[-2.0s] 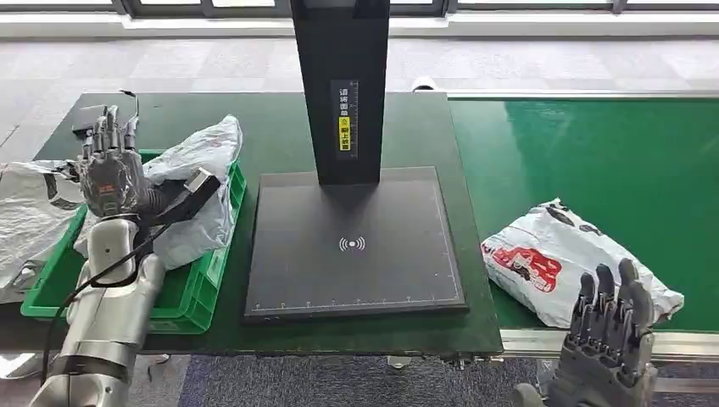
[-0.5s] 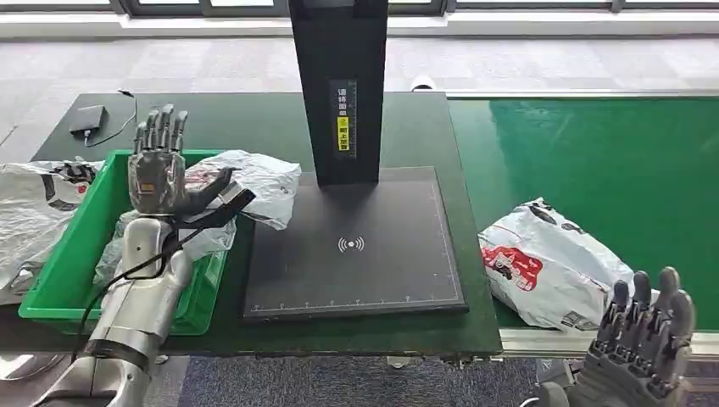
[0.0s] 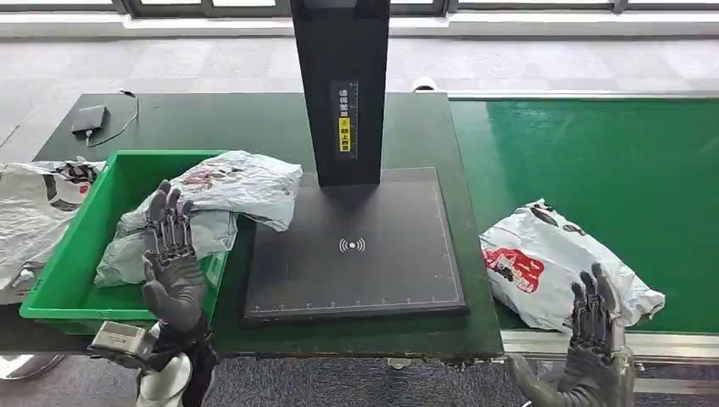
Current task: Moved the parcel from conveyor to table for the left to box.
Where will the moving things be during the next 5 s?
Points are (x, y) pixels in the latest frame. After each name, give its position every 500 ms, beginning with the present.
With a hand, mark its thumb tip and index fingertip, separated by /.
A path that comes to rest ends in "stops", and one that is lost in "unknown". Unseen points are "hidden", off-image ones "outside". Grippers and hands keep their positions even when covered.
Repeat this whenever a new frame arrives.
white parcel with red and black print: (562, 269) (562, 269) (562, 269) (553, 266) (539, 261) (527, 260) (531, 262) (557, 269) (570, 271) (534, 256) (498, 240)
left robot hand: (149, 288)/(165, 183) (173, 305)/(205, 205) (199, 312)/(232, 223) (213, 313)/(239, 231) (219, 314)/(239, 234) (223, 306)/(245, 235) (224, 306)/(245, 240) (220, 319)/(238, 250) (220, 327)/(236, 256) (234, 317)/(251, 248) (249, 307)/(266, 241)
right robot hand: (513, 360)/(577, 284) (542, 345)/(610, 292) (587, 324)/(654, 304) (590, 301)/(650, 285) (557, 281)/(609, 242) (535, 282)/(577, 257) (535, 286)/(575, 269) (568, 292)/(617, 276) (585, 294)/(640, 279) (536, 279)/(586, 261) (487, 263)/(533, 243)

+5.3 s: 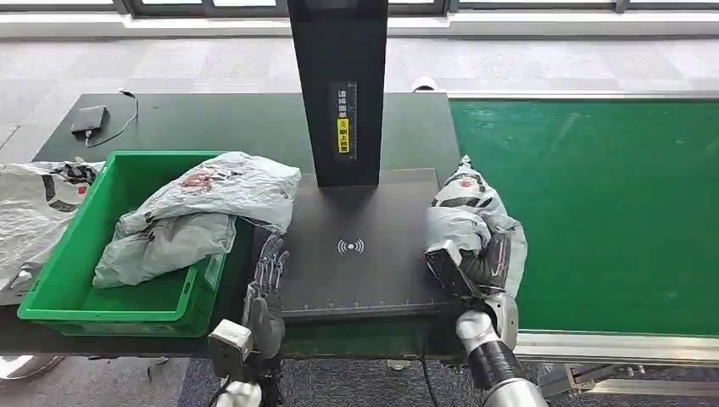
white parcel with red and black print: (476, 230) (469, 229) (475, 227) (462, 124) (427, 164) (387, 209) (373, 211) (379, 224) (391, 252) (399, 282) (401, 289)
left robot hand: (257, 301)/(275, 236) (255, 296)/(274, 230) (250, 291)/(269, 227) (251, 295)/(271, 230) (243, 295)/(265, 236) (243, 304)/(264, 254) (239, 306)/(259, 260) (236, 303)/(253, 257) (246, 295)/(262, 244) (253, 288)/(269, 235) (254, 287)/(270, 234)
right robot hand: (458, 254)/(501, 233) (448, 249)/(489, 228) (457, 237)/(499, 210) (487, 133)/(528, 85) (446, 151)/(475, 108) (401, 194)/(420, 157) (377, 196)/(387, 149) (392, 237)/(398, 184) (421, 292)/(430, 236) (438, 329)/(448, 264) (441, 336)/(450, 268)

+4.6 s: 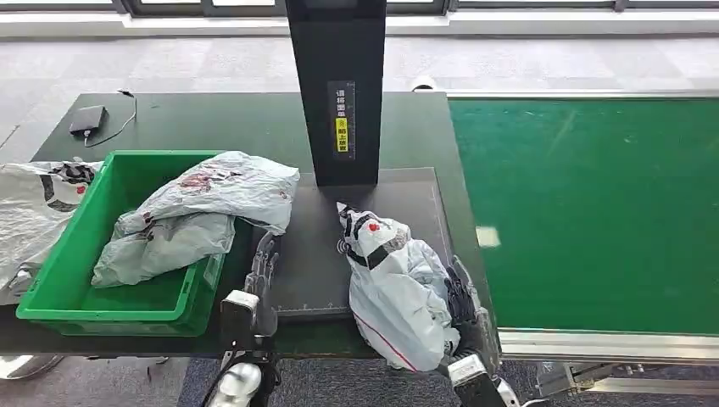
white parcel with red and black print: (400, 288) (401, 289) (401, 290) (401, 290) (401, 294) (400, 306) (399, 304) (396, 302) (346, 290) (242, 226) (129, 139)
left robot hand: (254, 287)/(270, 234) (254, 287)/(270, 234) (254, 287)/(270, 234) (254, 287)/(270, 234) (342, 309)/(336, 247) (389, 355)/(376, 294) (389, 351)/(372, 291) (382, 341)/(364, 285) (328, 330)/(301, 273) (226, 279)/(176, 218) (118, 178)/(69, 140)
right robot hand: (440, 335)/(449, 268) (442, 336)/(451, 269) (442, 336)/(451, 269) (442, 336)/(449, 269) (437, 335)/(442, 263) (419, 332)/(420, 239) (420, 334)/(421, 241) (420, 335)/(422, 241) (417, 345)/(440, 257) (431, 350)/(465, 262) (434, 344)/(466, 256)

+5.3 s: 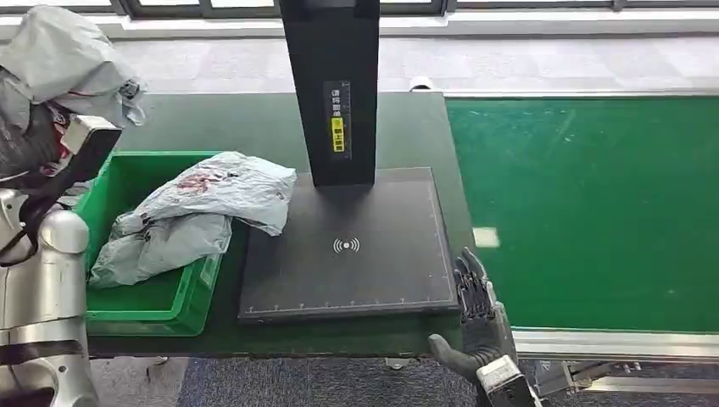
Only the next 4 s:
white parcel with red and black print: (62, 84) (63, 103) (67, 112) (67, 115) (64, 129) (60, 145) (69, 179) (85, 225) (122, 244)
left robot hand: (54, 112)/(9, 92) (36, 109)/(2, 98) (35, 110)/(2, 102) (35, 112)/(2, 105) (33, 126)/(2, 118) (30, 144)/(2, 134) (43, 186)/(5, 167) (65, 245)/(9, 210) (135, 250)/(56, 163)
right robot hand: (434, 340)/(464, 252) (432, 336)/(462, 250) (430, 336)/(461, 250) (430, 336)/(461, 250) (429, 336)/(459, 250) (428, 336)/(456, 251) (429, 339)/(460, 255) (434, 343)/(467, 263) (443, 344)/(480, 264)

